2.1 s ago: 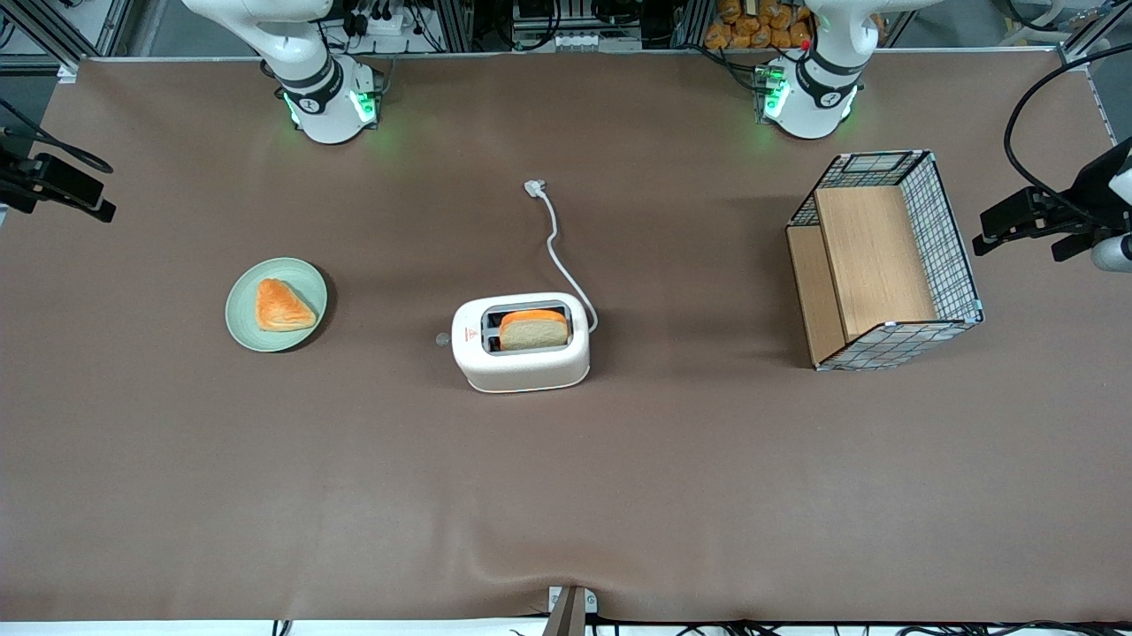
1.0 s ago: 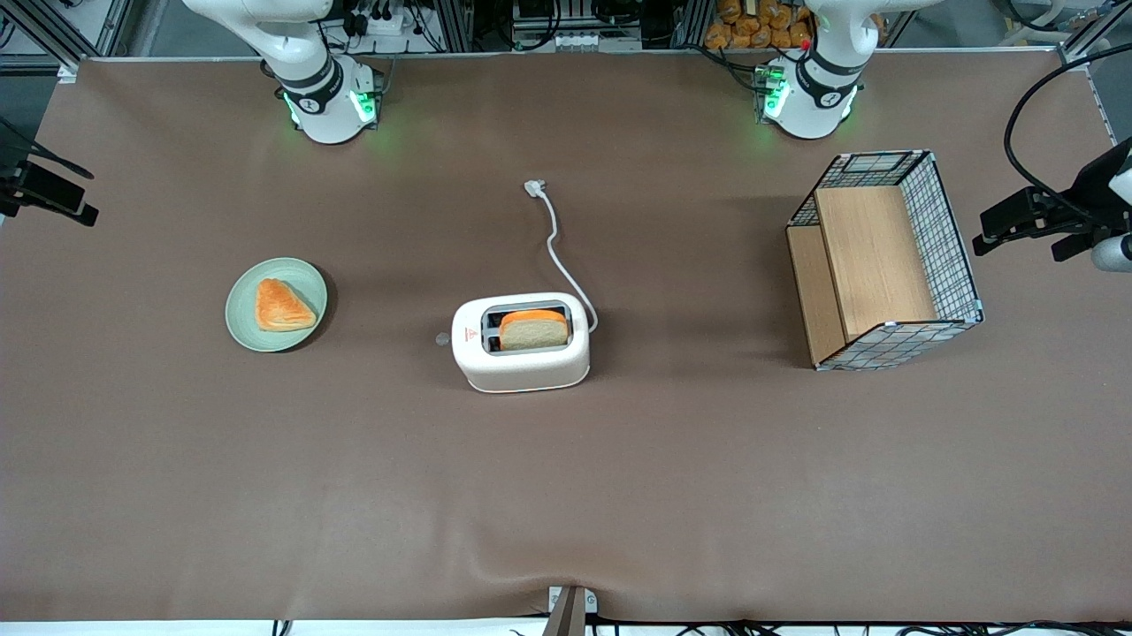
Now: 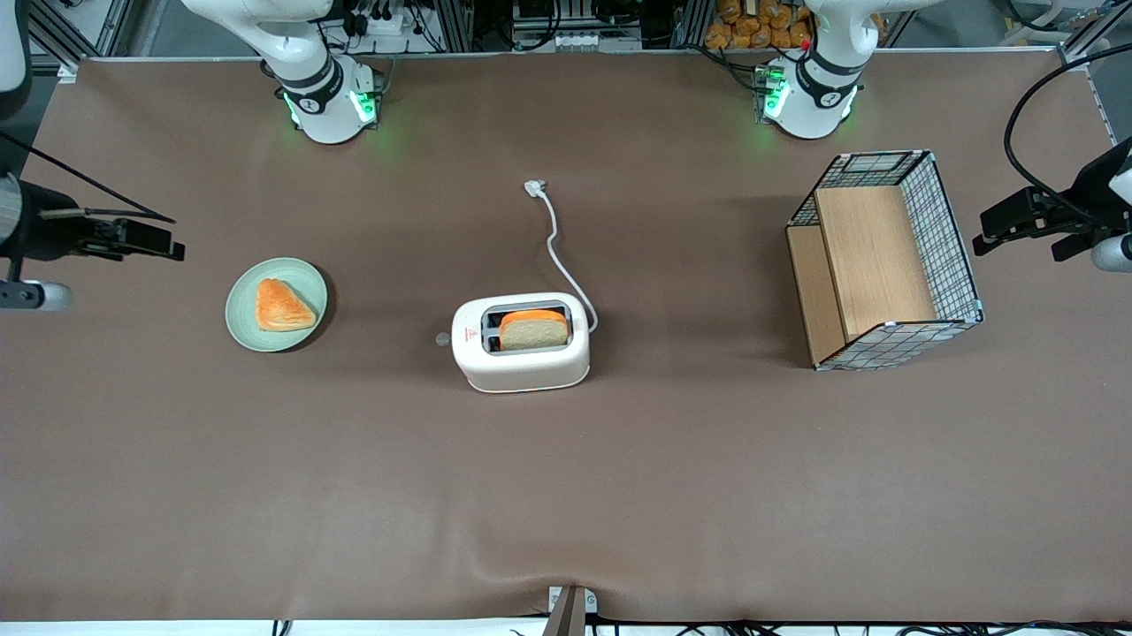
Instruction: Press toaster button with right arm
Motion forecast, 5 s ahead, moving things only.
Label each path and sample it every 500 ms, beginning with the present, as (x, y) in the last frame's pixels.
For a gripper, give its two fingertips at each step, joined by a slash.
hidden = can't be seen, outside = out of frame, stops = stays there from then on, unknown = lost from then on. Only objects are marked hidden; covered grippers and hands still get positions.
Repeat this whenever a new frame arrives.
gripper: (127, 254)/(182, 253) (228, 274)/(240, 273) (320, 290)/(321, 290) (398, 308)/(398, 308) (427, 321)/(427, 321) (434, 333)/(434, 333) (440, 336)/(441, 336) (442, 340)/(443, 340) (448, 346)/(448, 346) stops

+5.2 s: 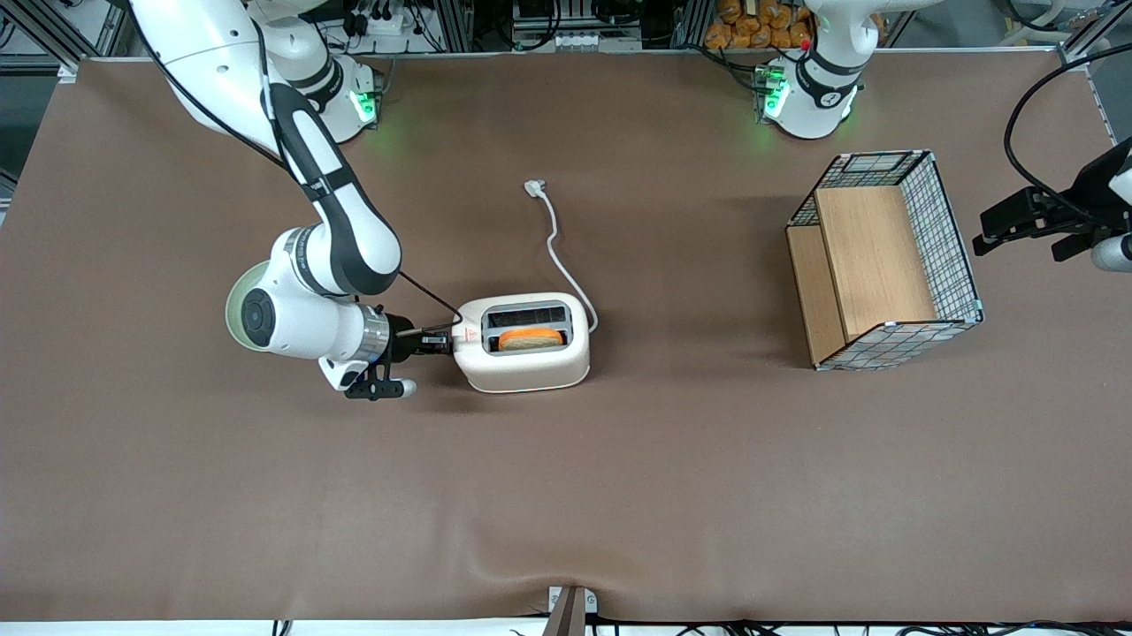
gripper: (453, 349)/(453, 349) (453, 349)/(453, 349) (453, 349)/(453, 349) (453, 349)/(453, 349) (453, 349)/(453, 349) (454, 349)/(454, 349) (434, 345)/(447, 342) (366, 338)/(413, 332) (246, 350)/(306, 344) (129, 342)/(196, 333) (66, 247)/(137, 257)

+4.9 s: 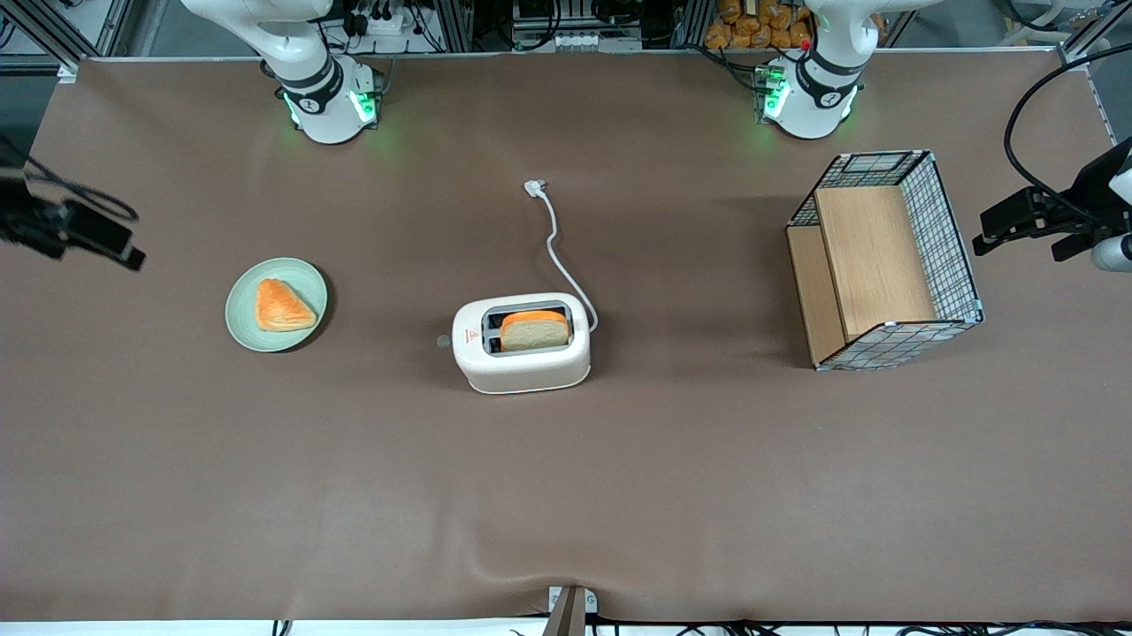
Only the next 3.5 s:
gripper: (71, 257)/(142, 267) (40, 206)/(109, 220) (21, 206)/(94, 220) stops

